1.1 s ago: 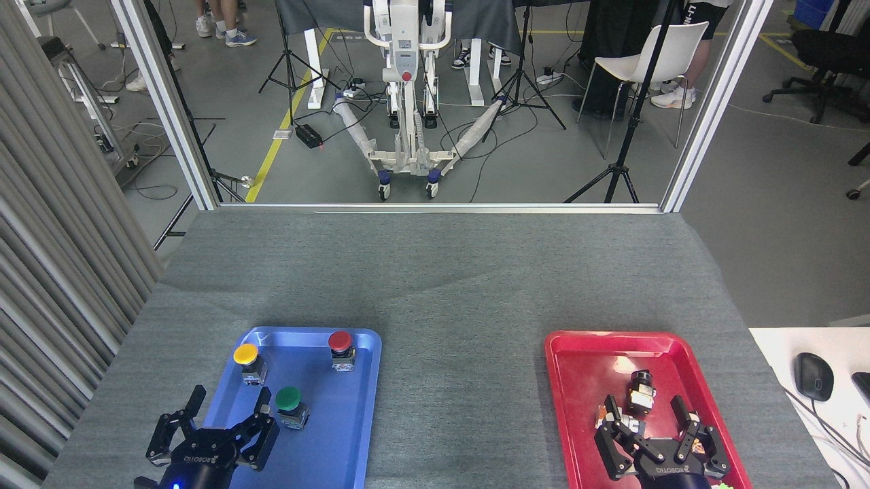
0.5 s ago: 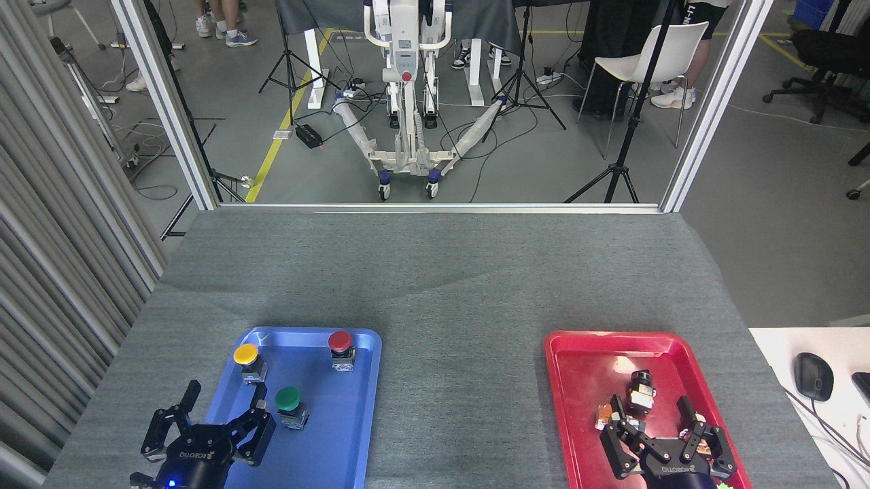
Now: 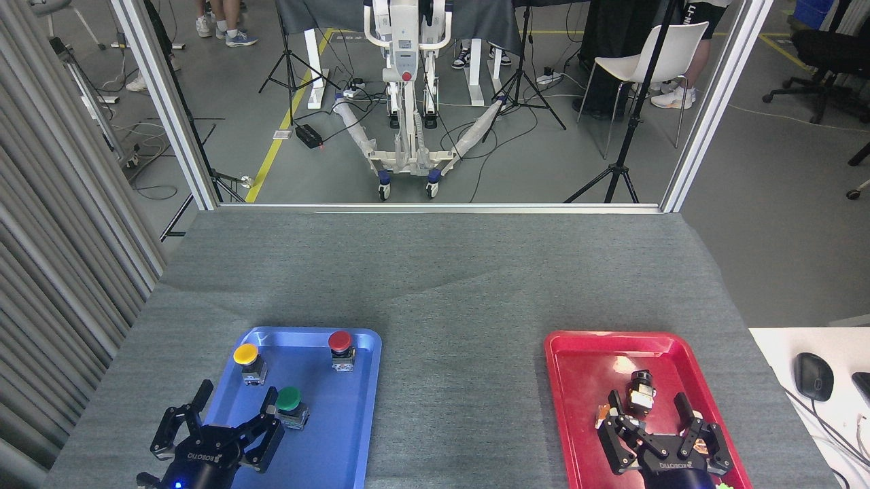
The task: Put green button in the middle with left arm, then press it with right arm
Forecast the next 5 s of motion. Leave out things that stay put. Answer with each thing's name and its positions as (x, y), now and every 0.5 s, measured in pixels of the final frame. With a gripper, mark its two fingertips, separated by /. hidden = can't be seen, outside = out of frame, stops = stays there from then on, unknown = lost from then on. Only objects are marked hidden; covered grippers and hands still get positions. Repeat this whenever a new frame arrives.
green push button: (291, 407) (291, 407) (291, 407) (291, 407) (291, 407) (292, 407) (308, 389) (404, 374) (474, 389) (465, 407) (465, 407)
robot's left gripper: (210, 378)/(269, 384) (214, 379)/(273, 385) (214, 380)/(272, 386) (227, 420)/(281, 428) (259, 413)/(306, 421) (288, 395)/(304, 397) (313, 375)/(313, 375) (462, 344)/(462, 344) (480, 377)/(480, 377) (448, 386)/(492, 415) (330, 359)/(387, 377)
robot's right gripper: (676, 395)/(615, 394) (677, 390)/(615, 389) (675, 391)/(613, 391) (673, 407)/(611, 407) (683, 410)/(620, 409) (674, 401)/(612, 401) (665, 401)/(604, 402) (665, 401)/(605, 402) (667, 404)/(606, 405) (667, 407)/(606, 408) (655, 402)/(598, 404)

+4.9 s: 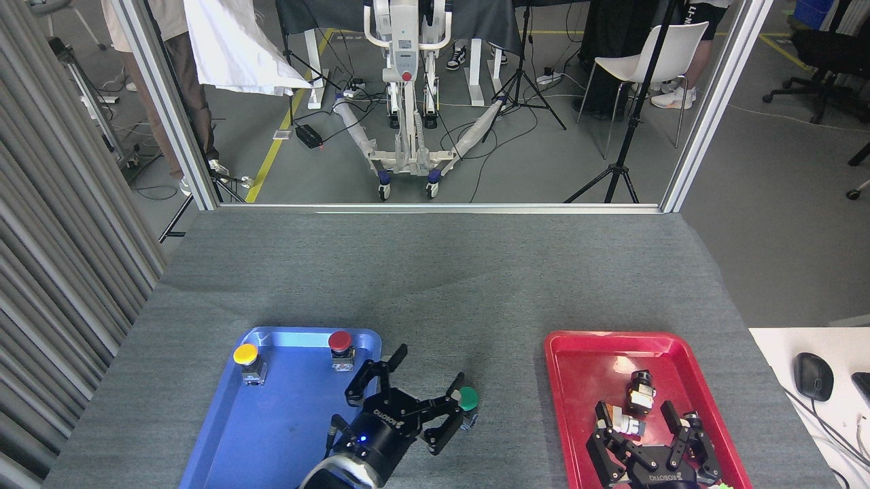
robot's left gripper: (398, 346)/(451, 370) (233, 398)/(296, 404) (225, 402)/(287, 406) (247, 400)/(307, 406) (246, 400)/(307, 407) (244, 392)/(305, 398) (244, 385)/(305, 392) (245, 380)/(306, 387) (247, 382)/(308, 390) stops
robot's right gripper: (660, 404)/(601, 405) (601, 385)/(594, 386) (532, 374)/(532, 374) (483, 380)/(483, 380) (456, 386)/(456, 386) (460, 397)/(460, 397) (499, 371)/(446, 380) (571, 355)/(514, 357) (647, 371)/(586, 369) (671, 371)/(606, 370) (663, 398)/(599, 395)

